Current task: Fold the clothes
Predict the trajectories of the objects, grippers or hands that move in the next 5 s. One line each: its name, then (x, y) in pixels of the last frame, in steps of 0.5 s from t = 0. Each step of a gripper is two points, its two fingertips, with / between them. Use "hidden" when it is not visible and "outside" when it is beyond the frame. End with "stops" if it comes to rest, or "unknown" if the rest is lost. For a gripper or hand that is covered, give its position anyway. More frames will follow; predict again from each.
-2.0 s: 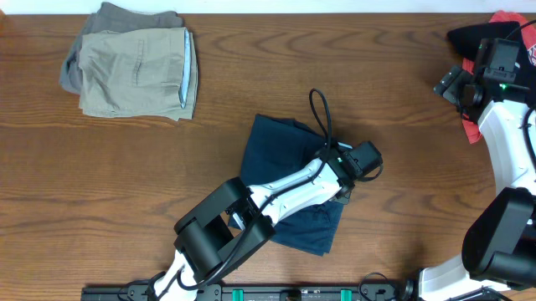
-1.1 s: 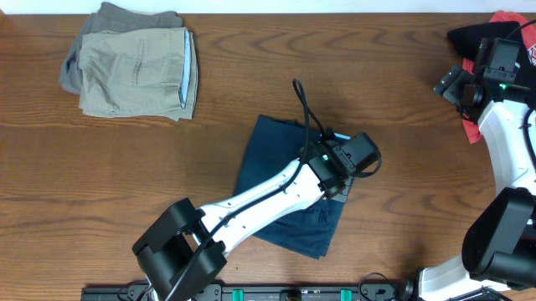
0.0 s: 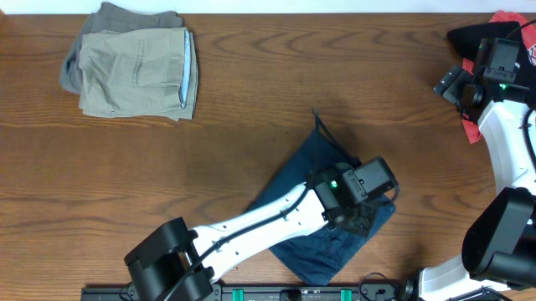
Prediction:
left gripper: (342, 186)/(360, 226) (337, 187)/(353, 222) (333, 189)/(347, 219) (328, 191)/(340, 216) (325, 190)/(338, 215) (322, 189)/(335, 214) (286, 158)/(303, 182) (263, 137)/(283, 160) (275, 150)/(291, 173) (286, 161)/(301, 178) (291, 167)/(296, 175)

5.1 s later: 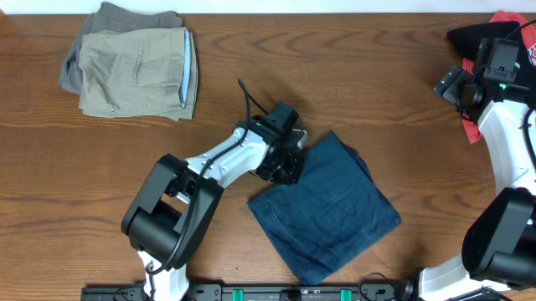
folded navy blue shorts: (324, 207) (267, 150) (250, 145) (226, 100) (206, 73) (179, 61) (159, 52) (152, 52) (145, 57) (138, 62) (137, 63)
left gripper: (291, 169)/(296, 175) (226, 129)/(229, 134) (209, 127)/(213, 132) (191, 76)/(196, 79) (175, 56)/(181, 58) (160, 43)/(167, 45) (143, 36)/(149, 37) (136, 35)/(143, 36) (120, 40)/(127, 41) (102, 49)/(109, 50) (100, 50)/(107, 51)

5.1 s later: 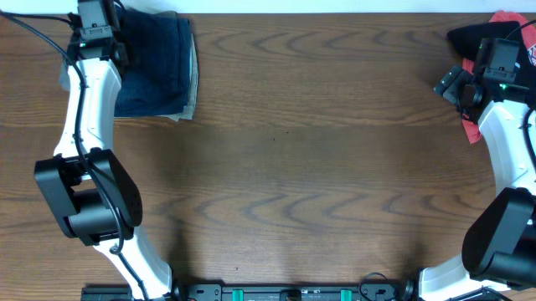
left gripper: (100, 50)/(106, 51) (90, 59)/(97, 59) (74, 45)/(92, 46) (84, 49)/(111, 50) (81, 55)/(123, 57) (68, 62)/(130, 65) (67, 84)/(156, 87) (155, 159)/(228, 174) (156, 182)/(224, 201) (169, 177)/(232, 191) (158, 174)/(209, 178)

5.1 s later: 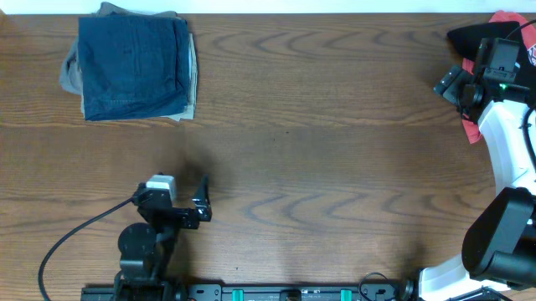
left gripper: (157, 174)/(206, 176) (150, 166)/(197, 169) stops
right gripper: (441, 88)/(487, 104) (441, 88)/(487, 104) (441, 88)/(487, 104) (441, 88)/(487, 104) (448, 88)/(493, 103) (469, 87)/(509, 101) (490, 86)/(525, 100) (489, 96)/(521, 108) (442, 128)/(480, 135) (396, 159)/(439, 163) (386, 167)/(434, 165)

